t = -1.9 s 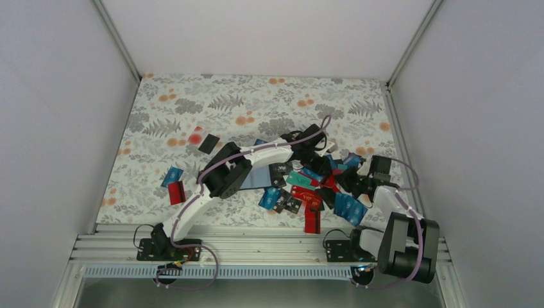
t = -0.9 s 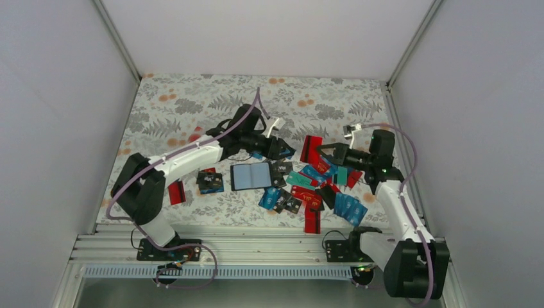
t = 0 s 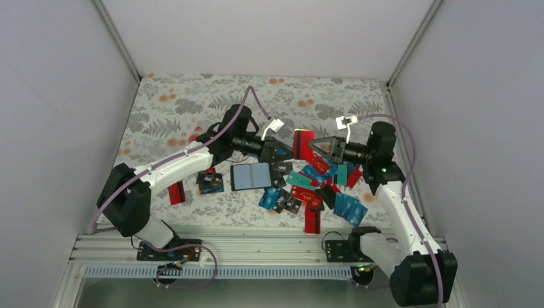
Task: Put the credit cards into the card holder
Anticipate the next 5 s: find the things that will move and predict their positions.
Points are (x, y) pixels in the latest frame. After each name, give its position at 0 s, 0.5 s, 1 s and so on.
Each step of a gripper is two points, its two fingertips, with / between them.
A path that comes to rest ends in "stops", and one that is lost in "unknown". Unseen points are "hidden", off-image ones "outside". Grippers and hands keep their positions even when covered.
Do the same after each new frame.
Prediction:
red card with black stripe: (303, 145) (303, 145) (296, 145) (289, 145) (285, 147) (288, 165) (290, 169) stops
robot's left gripper: (292, 155)/(293, 156) (292, 155)/(292, 155) (279, 144)/(279, 145) (275, 145)/(275, 146) (277, 156)/(277, 156) (276, 173)/(291, 179) (279, 197)/(287, 201) (282, 202)/(289, 205) (283, 206)/(289, 209) stops
robot's right gripper: (308, 143)/(308, 143) (308, 143)/(308, 143) (307, 144)/(308, 144) (308, 147)/(309, 147) (305, 153)/(311, 154) (304, 167)/(314, 172) (297, 214)/(310, 218) (289, 229)/(300, 234) (285, 228)/(294, 234) (283, 227)/(290, 232) (284, 227)/(285, 229)

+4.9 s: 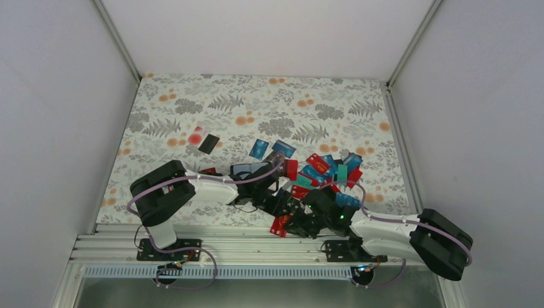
red VIP card: (280, 224) (280, 220) (272, 198) (264, 176) (259, 169) (257, 171) (255, 172) (256, 169) (254, 171) (252, 174) (251, 176)
robot's left gripper: (283, 210)/(289, 213) (281, 209)/(287, 211) (266, 172)/(275, 175) (227, 169)/(237, 169) (221, 175)/(227, 174) (225, 179)/(229, 179) (228, 178)/(231, 178) stops
robot's right gripper: (283, 228)/(286, 229) (283, 223)/(283, 223) (280, 196)/(281, 196) (268, 169)/(269, 169) (263, 173)/(263, 173) (261, 173)/(261, 173) (260, 174)/(260, 174) (260, 171)/(261, 172) (259, 173)/(259, 173) (256, 178)/(257, 178) (255, 180)/(256, 180)

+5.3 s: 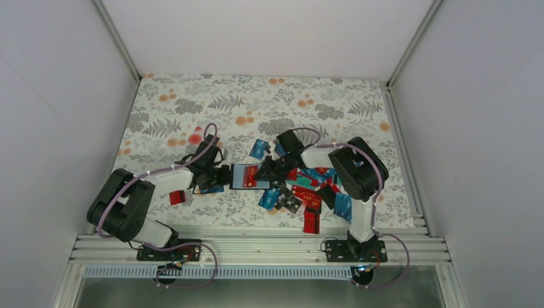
robot's left gripper: (230, 177)/(232, 177) (230, 178)/(232, 177) (229, 178)/(231, 178) (225, 182)/(228, 182) (227, 175)/(229, 175) (242, 155)/(246, 155) (276, 159)/(279, 159) (288, 167)/(291, 167) (305, 155)/(313, 157) (304, 159)/(314, 161) (306, 160)/(316, 162)
robot's right gripper: (254, 179)/(255, 179) (247, 178)/(247, 178) (245, 180)/(245, 180) (245, 180)/(254, 182) (250, 176)/(262, 176) (273, 154)/(284, 156) (296, 161)/(306, 165) (308, 155)/(318, 159) (321, 157)/(328, 161) (324, 164)/(327, 166) (324, 164)/(326, 165)

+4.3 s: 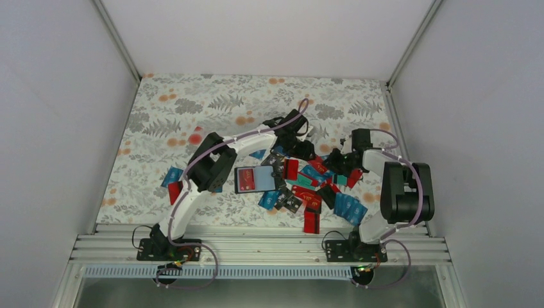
red VIP card: (318, 164) (318, 164) (317, 164) (317, 165) (319, 165) (314, 158) (295, 147) (287, 165) (287, 164) (286, 165) (286, 146)
robot's left gripper: (305, 156)/(315, 159) (305, 160)/(316, 162) (306, 161)/(316, 161) (309, 164)/(316, 162) (312, 164)/(312, 164) (311, 154)/(311, 154) (286, 146)/(286, 146) (276, 161)/(276, 161) (278, 160)/(278, 160) (274, 155)/(280, 157) (267, 145)/(273, 141)
robot's right gripper: (323, 164)/(326, 166) (324, 164)/(326, 165) (324, 164)/(326, 165) (323, 165)/(324, 165) (323, 165)/(324, 166) (323, 149)/(333, 157) (306, 144)/(316, 149) (290, 153)/(297, 154) (285, 163)/(289, 162) (286, 163)/(286, 164) (285, 144)/(285, 145)

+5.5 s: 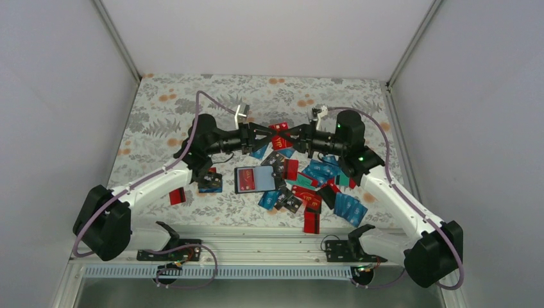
red VIP card: (280, 135) (280, 132) (259, 140) (242, 171) (246, 168) (249, 166) (252, 169) (253, 173) (255, 176) (257, 177) (260, 177)
robot's left gripper: (275, 136)/(276, 133) (276, 133)/(276, 132) (253, 140)/(253, 139) (239, 171)/(239, 171) (244, 168)/(244, 168) (248, 164)/(249, 164) (252, 168)/(253, 168) (253, 175)/(253, 175) (255, 175)/(255, 175) (258, 176)/(258, 176) (260, 177)/(261, 177)
robot's right gripper: (279, 134)/(279, 134) (278, 130)/(278, 131) (277, 150)/(285, 155) (268, 184)/(273, 185) (269, 181)/(271, 181) (275, 183)/(275, 183) stops

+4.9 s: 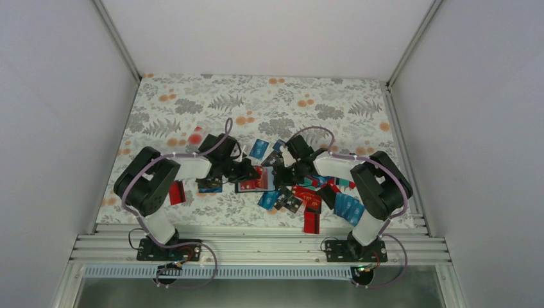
robot's right gripper: (274, 183)/(275, 183) (275, 183)/(275, 183) (275, 183)/(276, 183) (271, 173)/(272, 173) (265, 175)/(270, 176) stops

